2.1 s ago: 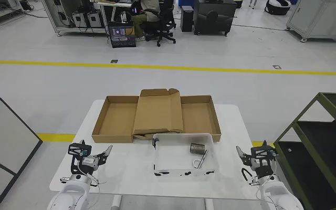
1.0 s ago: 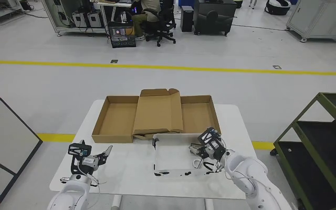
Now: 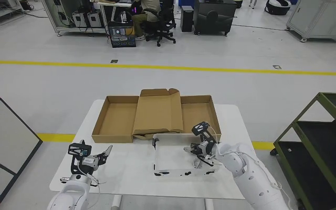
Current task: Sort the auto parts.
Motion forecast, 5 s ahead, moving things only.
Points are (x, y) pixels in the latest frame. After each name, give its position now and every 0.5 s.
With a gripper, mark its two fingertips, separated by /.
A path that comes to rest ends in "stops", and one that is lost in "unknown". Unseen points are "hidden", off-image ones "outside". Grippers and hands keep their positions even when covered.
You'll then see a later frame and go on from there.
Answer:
dark metal cylinder: (197, 149) (192, 155) (191, 165) (191, 165) (195, 158) (205, 143) (215, 128) (216, 124) (213, 116) (211, 118) (209, 124)
silver metal rod: (203, 160) (201, 162) (201, 163) (200, 163) (197, 162) (190, 161) (183, 159) (190, 160) (196, 161) (194, 161) (189, 160)
small silver ring: (197, 163) (195, 167) hidden hidden hidden hidden (203, 172) stops
right gripper: (184, 149)/(201, 141) (176, 154)/(193, 145) (180, 160)/(196, 151) (181, 166)/(193, 157) (186, 163)/(195, 153) (198, 146)/(206, 136) (209, 129)/(217, 119) (210, 124)/(218, 115) (207, 111)/(213, 108) (205, 113)/(211, 112) (203, 118)/(209, 120)

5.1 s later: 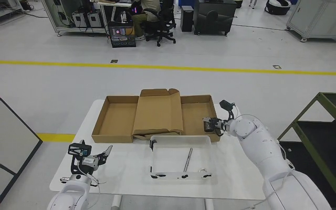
dark metal cylinder: (208, 125) (206, 125) (193, 127) (185, 127) stops
silver metal rod: (188, 160) (189, 160) (192, 161) (195, 161) (197, 161) (194, 161) stops
right gripper: (203, 119)/(209, 121) (203, 117)/(209, 120) (201, 114)/(210, 117) (189, 111)/(201, 106) (174, 130)/(190, 122) (173, 147)/(190, 139) (175, 151)/(191, 143) (177, 151)/(193, 144) (177, 153)/(192, 143) (174, 157)/(189, 142) (177, 154)/(193, 144)

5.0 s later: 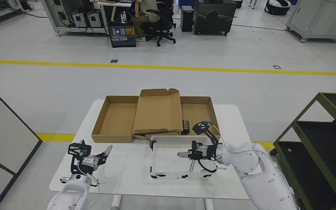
silver metal rod: (194, 161) (194, 161) (194, 161) (194, 161) (194, 162) (194, 164) (189, 164) (185, 163) stops
right gripper: (177, 154)/(193, 144) (179, 149)/(195, 149) (180, 146)/(197, 154) (179, 148)/(198, 159) (179, 150)/(198, 163) (178, 153)/(197, 165) (178, 155)/(193, 164) (177, 156)/(189, 163) (177, 158)/(187, 164) (178, 156)/(189, 163) (180, 156)/(189, 163)

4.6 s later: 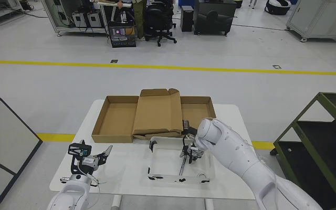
silver metal rod: (183, 164) (184, 164) (183, 164) (182, 164) (179, 156) (180, 147) (200, 144) (200, 138) (202, 132) (205, 129) (207, 130)
right gripper: (180, 156)/(190, 163) (180, 156)/(188, 163) (181, 157)/(187, 161) (181, 157)/(186, 160) (178, 148)/(183, 151) (180, 138)/(185, 141) (199, 136)/(203, 139) (200, 131)/(204, 134) (203, 128)/(206, 131) (205, 127)/(207, 130) (206, 126)/(209, 133)

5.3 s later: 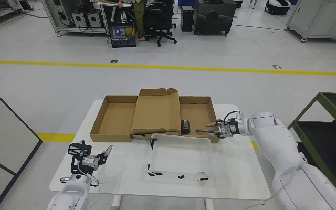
right gripper: (206, 125)/(209, 134) (203, 117)/(205, 127) (191, 115)/(197, 122) (197, 133)/(210, 134) (190, 144)/(208, 140) (183, 151)/(204, 144) (178, 150)/(198, 144) (175, 153)/(193, 152) (175, 157)/(194, 158) (173, 164)/(195, 169) (172, 167)/(195, 172)

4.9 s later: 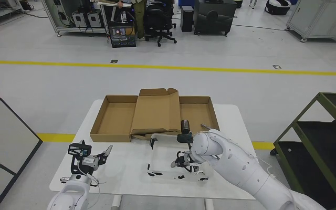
right gripper: (171, 166)/(194, 171) (176, 169)/(198, 174) (175, 167)/(198, 174) (176, 169)/(199, 174) stops

